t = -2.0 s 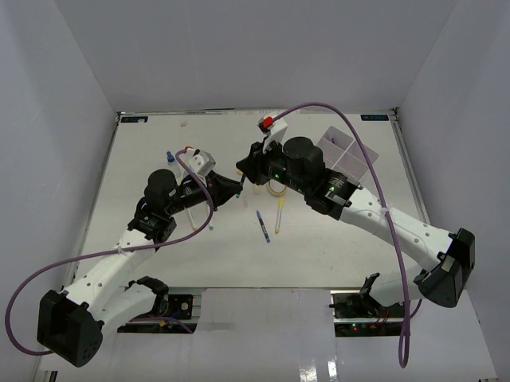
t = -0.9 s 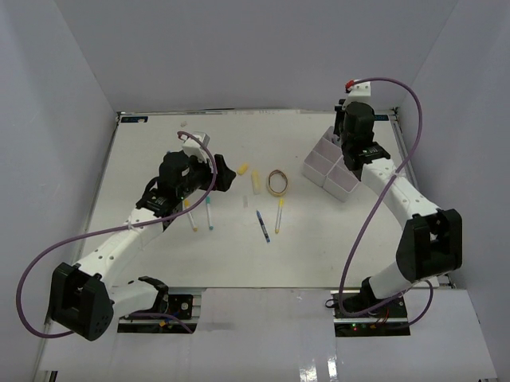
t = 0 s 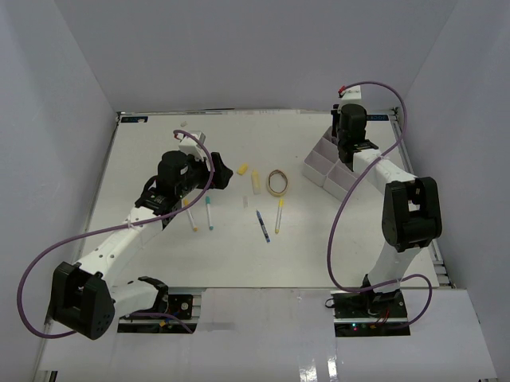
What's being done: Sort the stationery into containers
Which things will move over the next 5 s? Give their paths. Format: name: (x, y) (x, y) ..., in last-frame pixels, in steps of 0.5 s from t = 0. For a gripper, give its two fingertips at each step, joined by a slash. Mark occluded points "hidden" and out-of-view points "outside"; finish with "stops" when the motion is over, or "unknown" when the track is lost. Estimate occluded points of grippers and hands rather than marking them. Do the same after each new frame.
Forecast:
robot's left gripper: (208, 169)/(231, 171) (209, 170)/(232, 172) (215, 186)/(236, 182) (218, 210)/(240, 203) (210, 210)/(232, 204) (204, 212)/(226, 207) (202, 213)/(224, 207) (201, 214)/(224, 209) (201, 216)/(224, 210) (219, 201)/(242, 195) (233, 202)/(253, 200)
robot's right gripper: (339, 120)/(346, 120) (335, 123)/(350, 123) (342, 137)/(370, 135) (314, 187)/(337, 182) (269, 223)/(287, 214) (259, 228)/(270, 222) (260, 234)/(269, 229) (262, 232)/(268, 229) (265, 228)/(266, 228) (285, 214)/(285, 214) (297, 217)/(298, 217)

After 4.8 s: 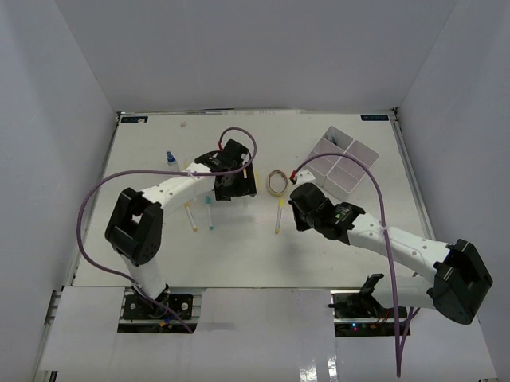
blue pen: hidden (297, 211) (299, 211) (296, 211) (282, 206) (264, 196) (254, 192) (243, 188) (243, 186) stops
clear pen cap: (245, 201) (245, 201) (245, 201) (246, 198) (243, 178) (237, 156) (236, 157) (235, 158) (236, 159) stops
robot's left gripper: (230, 198)/(252, 195) (234, 199)/(251, 197) (239, 198)/(250, 197) (243, 198)/(246, 198) (248, 164)/(251, 164) (237, 155)/(240, 155) (234, 152)/(236, 152) stops
robot's right gripper: (296, 218)/(297, 218) (298, 217)/(298, 217) (300, 217)/(301, 217) (299, 218)/(300, 218) (285, 211)/(285, 211) (262, 198)/(263, 198) (247, 192)/(247, 191) (243, 192)/(243, 191) (244, 190)/(244, 190) stops

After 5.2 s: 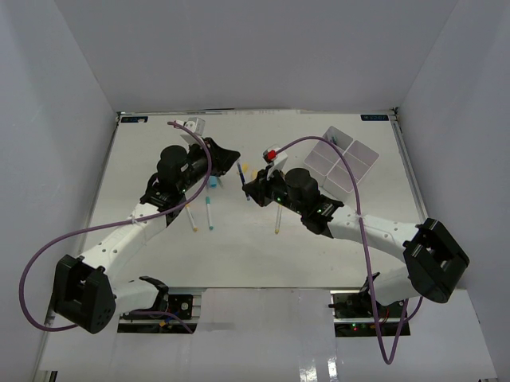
blue pen: (243, 181) (243, 178) (243, 174) (246, 165) (248, 157) (253, 158) (258, 159) (260, 159) (263, 158) stops
clear pen cap: (238, 162) (239, 159) (240, 156) (243, 145) (247, 134) hidden hidden hidden hidden hidden hidden
robot's left gripper: (237, 153)/(239, 153) (238, 151)/(240, 152) (239, 148)/(241, 148) (239, 145)/(241, 145) (225, 147)/(240, 150) (223, 133)/(242, 137) (250, 138)/(273, 138) (252, 131)/(272, 130) (261, 134)/(274, 134) (259, 131)/(273, 131) (260, 130)/(268, 130)
robot's right gripper: (244, 186)/(244, 185) (243, 183)/(244, 182) (243, 178)/(244, 177) (245, 174)/(245, 173) (248, 161)/(248, 161) (251, 169)/(251, 169) (258, 164)/(259, 164) (263, 162)/(264, 162) stops

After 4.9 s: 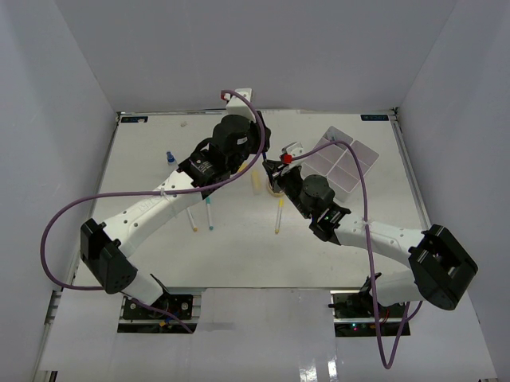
robot's left gripper: (259, 130)/(269, 130) (262, 130)/(265, 130) (262, 136)/(265, 136) (263, 139)/(266, 139) stops
robot's right gripper: (264, 161)/(265, 161) (264, 162)/(265, 161) (265, 166)/(266, 165) (267, 167)/(268, 167) (268, 167)/(269, 167) (269, 169)/(270, 168) (271, 167)/(272, 167) (273, 167)/(274, 167) (273, 166)/(274, 166) stops

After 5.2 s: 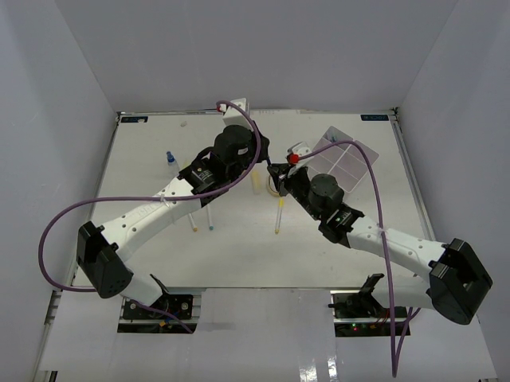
blue pen: (269, 162) (274, 212) (288, 219) (304, 210) (318, 196) (324, 191) (326, 190) (325, 189) (323, 189) (322, 190) (318, 194)
robot's left gripper: (265, 141)/(268, 141) (262, 156)/(265, 156) (235, 170)/(237, 170) (225, 177)/(227, 177) (221, 178)/(223, 178) stops
robot's right gripper: (267, 166)/(270, 164) (267, 166)/(275, 162) (275, 202)/(288, 193) (290, 222)/(301, 215) (303, 202)/(315, 196) (313, 196)/(326, 191) (317, 197)/(329, 191) (317, 193)/(329, 186) (316, 194)/(328, 187) (312, 193)/(323, 187) (309, 195)/(316, 192)

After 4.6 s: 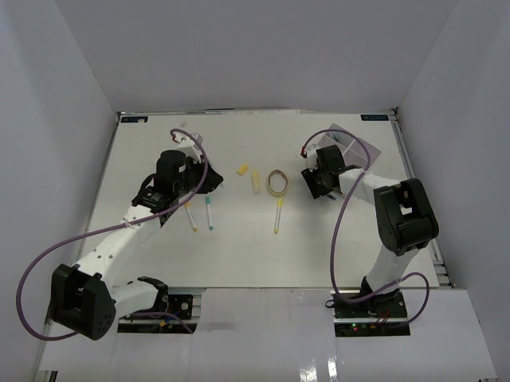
blue pen: (322, 190) (317, 195) (313, 200) (310, 204) (302, 203) (267, 196) (240, 190) (237, 185) stops
clear pen cap: (221, 185) (221, 185) (221, 184) (221, 183) (222, 179) (227, 155) (229, 148) (228, 151) (230, 154) stops
robot's left gripper: (219, 177)/(221, 177) (219, 177)/(221, 177) (219, 177)/(221, 177) (220, 175)/(222, 175) (220, 175)/(222, 175) (226, 155)/(228, 156) (229, 145)/(231, 147) (228, 146)/(230, 147) (230, 149)/(231, 150) stops
robot's right gripper: (312, 193)/(321, 188) (308, 197)/(315, 194) (310, 204)/(318, 200) (311, 208)/(316, 206) (307, 210)/(308, 209) (276, 206)/(277, 205) (238, 193)/(239, 192) (239, 189)/(240, 188) stops

